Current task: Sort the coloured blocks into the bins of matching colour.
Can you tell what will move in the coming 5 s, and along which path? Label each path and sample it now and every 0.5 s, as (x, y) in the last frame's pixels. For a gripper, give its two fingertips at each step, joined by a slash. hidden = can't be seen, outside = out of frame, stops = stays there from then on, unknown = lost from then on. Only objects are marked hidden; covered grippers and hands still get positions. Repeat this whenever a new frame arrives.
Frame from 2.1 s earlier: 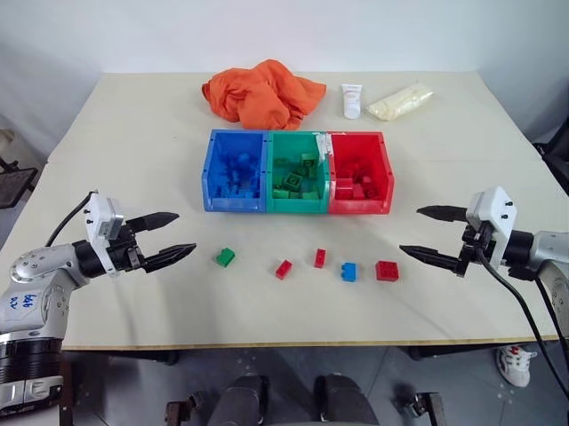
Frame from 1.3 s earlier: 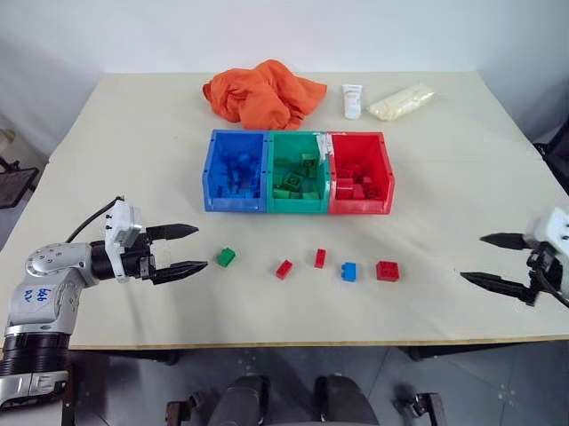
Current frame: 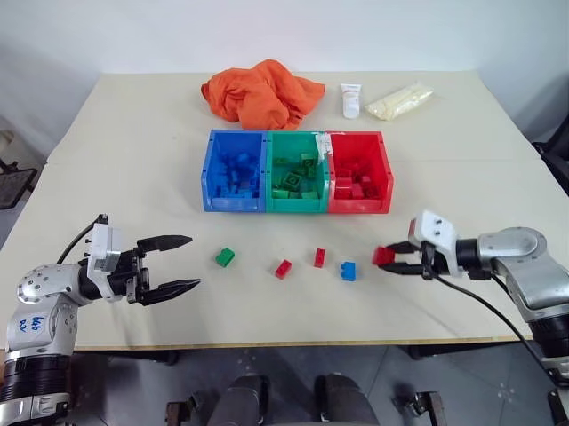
large red block: (383, 256) (357, 153) (364, 158) (364, 158) (364, 158) (364, 158) (364, 158) hidden (351, 156) (358, 157) (360, 157)
blue block: (349, 272) (349, 272) (349, 272) (349, 272) (349, 272) (349, 270) (332, 232) (284, 159) (229, 161) (237, 161) (237, 161)
left gripper: (193, 239)/(201, 280) (201, 229)/(209, 269) (204, 228)/(212, 268) (194, 228)/(201, 268) (194, 232)/(202, 272) (193, 234)/(203, 275) (193, 230)/(204, 271) (196, 228)/(208, 269) (199, 225)/(210, 266) (202, 224)/(213, 264) (200, 229)/(210, 269)
right gripper: (382, 248)/(377, 266) (364, 142)/(347, 162) (373, 171)/(357, 209) (433, 255)/(425, 294) (358, 248)/(353, 285) (338, 255)/(336, 284) (323, 223)/(319, 241) (280, 146)/(269, 166) (239, 144)/(224, 172) (302, 182)/(295, 223) (373, 235)/(367, 273)

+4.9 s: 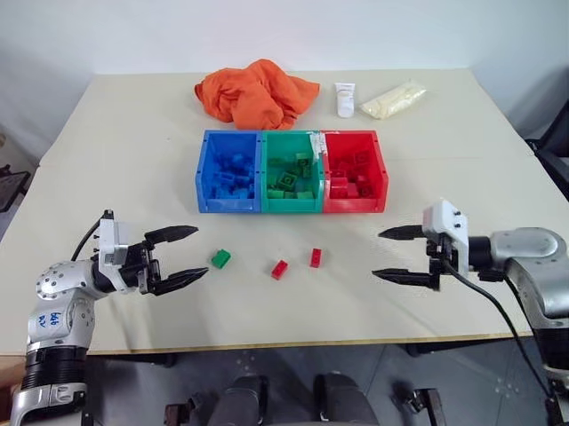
small red block: (318, 258) (318, 258) (318, 252) (323, 219) (350, 170) (357, 173) (357, 173) (357, 173) (357, 173) hidden (357, 173)
small red block: (282, 269) (282, 269) (282, 269) (282, 269) (282, 269) (282, 269) (282, 269) (283, 268) (284, 265) (333, 179) (336, 166)
left gripper: (199, 229)/(210, 268) (202, 233)/(211, 273) (201, 238)/(210, 281) (202, 233)/(211, 275) (209, 228)/(216, 269) (204, 231)/(212, 272) (196, 235)/(203, 277) (192, 239)/(200, 281) (190, 237)/(199, 280) (200, 229)/(209, 270) (206, 225)/(214, 266)
right gripper: (378, 234)/(372, 272) (348, 238)/(342, 275) (312, 236)/(308, 263) (321, 206)/(314, 227) (358, 140)/(337, 175) (376, 234)/(372, 273) (323, 239)/(320, 280) (287, 247)/(286, 277) (272, 262)/(273, 272) (327, 173)/(325, 184) (359, 128)/(340, 160)

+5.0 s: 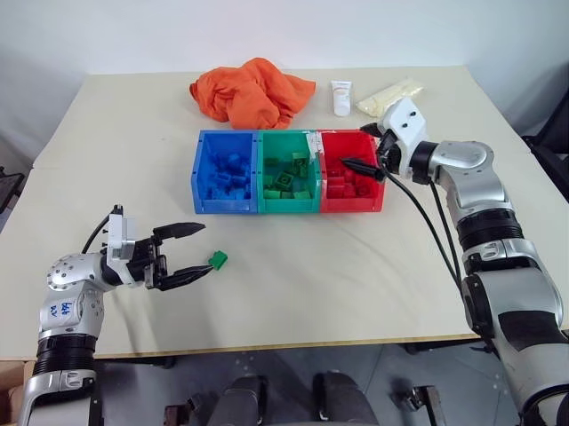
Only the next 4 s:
green block: (223, 258) (223, 258) (223, 258) (223, 258) (239, 237) (266, 200) (293, 164) (303, 179) (300, 184)
left gripper: (206, 225)/(214, 266) (198, 233)/(212, 271) (197, 242)/(213, 280) (200, 248)/(216, 285) (229, 224)/(245, 255) (260, 189)/(276, 214) (291, 153)/(307, 172) (278, 150)/(292, 177) (228, 174)/(242, 207)
right gripper: (359, 128)/(340, 160) (372, 210)/(372, 250) (382, 216)/(382, 256) (386, 216)/(387, 258) (393, 218)/(390, 259) (403, 217)/(393, 256) (412, 216)/(396, 254) (412, 211)/(395, 248) (407, 203)/(394, 241)

